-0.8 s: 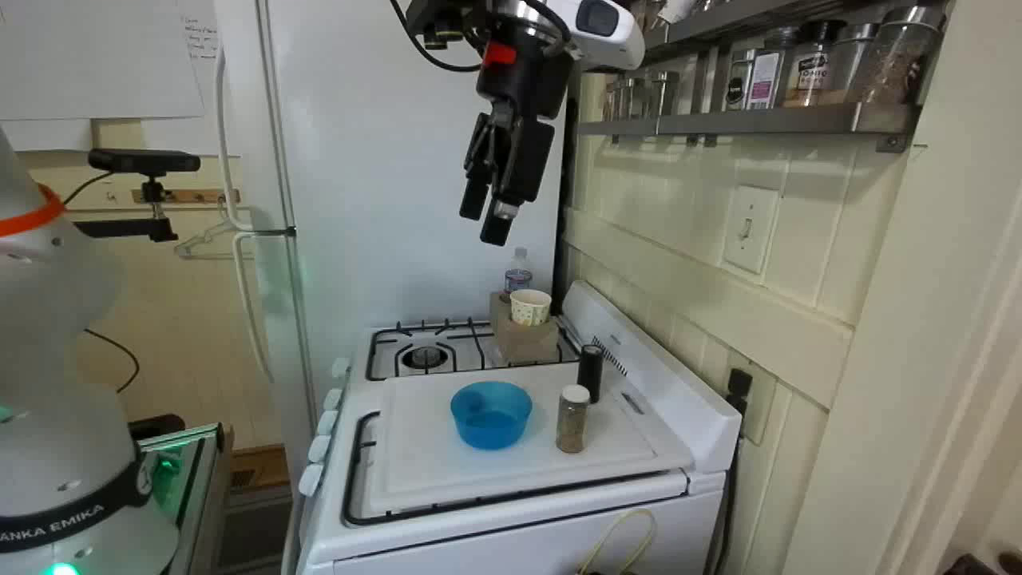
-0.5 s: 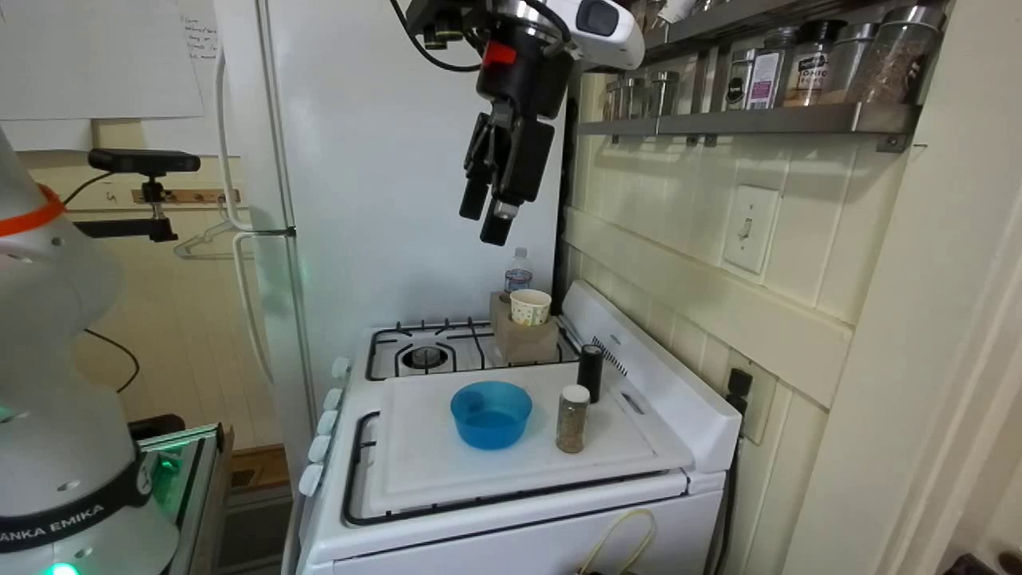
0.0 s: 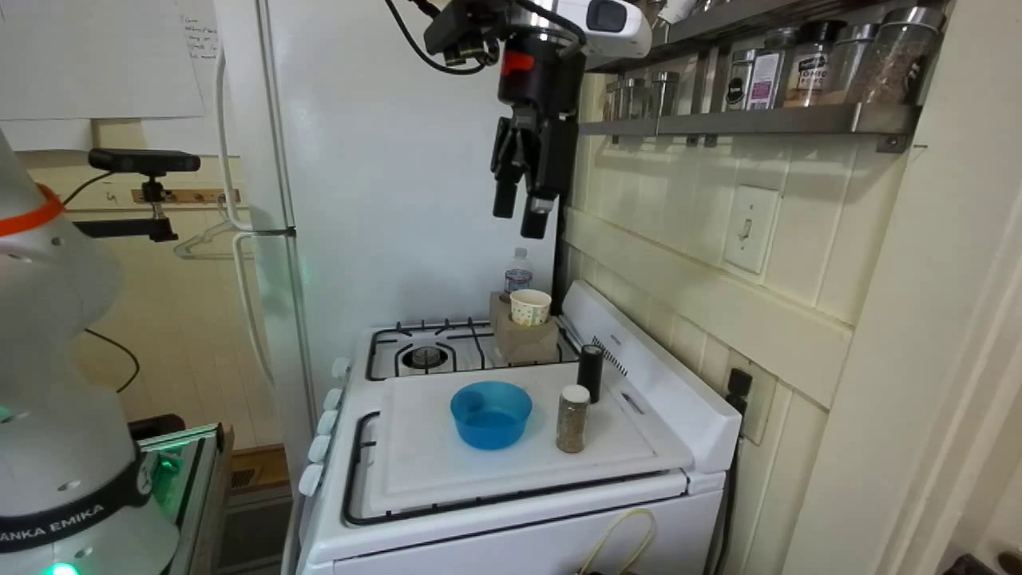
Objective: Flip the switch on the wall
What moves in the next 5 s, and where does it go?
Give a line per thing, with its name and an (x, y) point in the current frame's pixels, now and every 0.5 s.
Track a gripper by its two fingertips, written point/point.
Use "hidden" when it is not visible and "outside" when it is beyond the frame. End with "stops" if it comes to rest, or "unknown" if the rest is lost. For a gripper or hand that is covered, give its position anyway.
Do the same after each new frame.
gripper: (531, 238)/(503, 220) (608, 223)/(571, 214) (618, 222)/(580, 212) (617, 221)/(579, 211) (623, 222)/(587, 212) (658, 215)/(621, 204) (699, 223)/(659, 212) (729, 232)/(686, 220) (735, 229)/(692, 218) (740, 231)/(697, 220) (743, 239)/(717, 232)

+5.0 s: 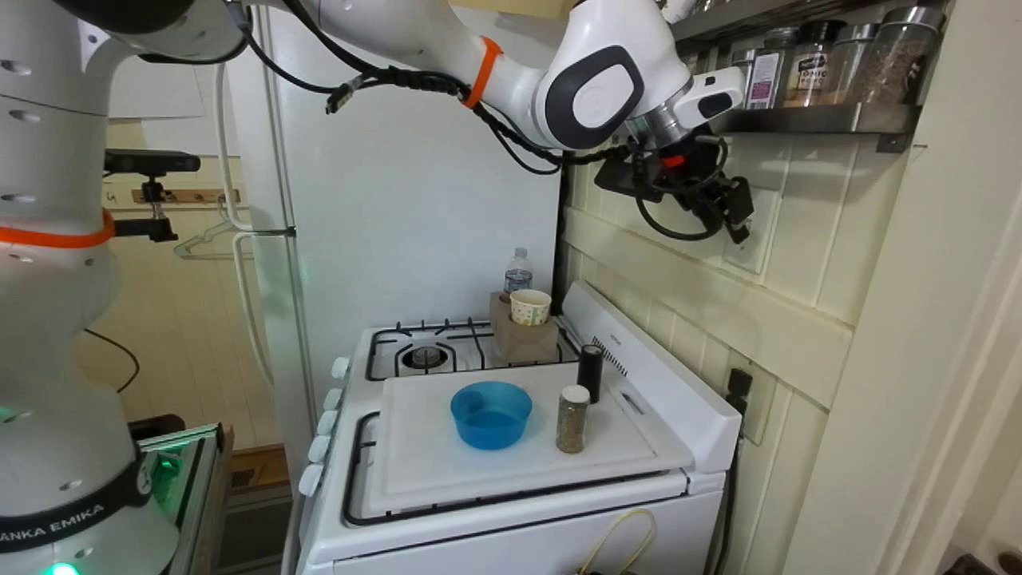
gripper: (743, 239)/(717, 232) (753, 239)/(728, 232) (749, 240)/(731, 235) (743, 239)/(739, 238) (743, 238)/(739, 237) (745, 227)/(741, 226) (761, 194)/(735, 191) (772, 191)/(724, 188) (715, 237)/(675, 228) (619, 254)/(589, 242) (538, 226)/(513, 212)

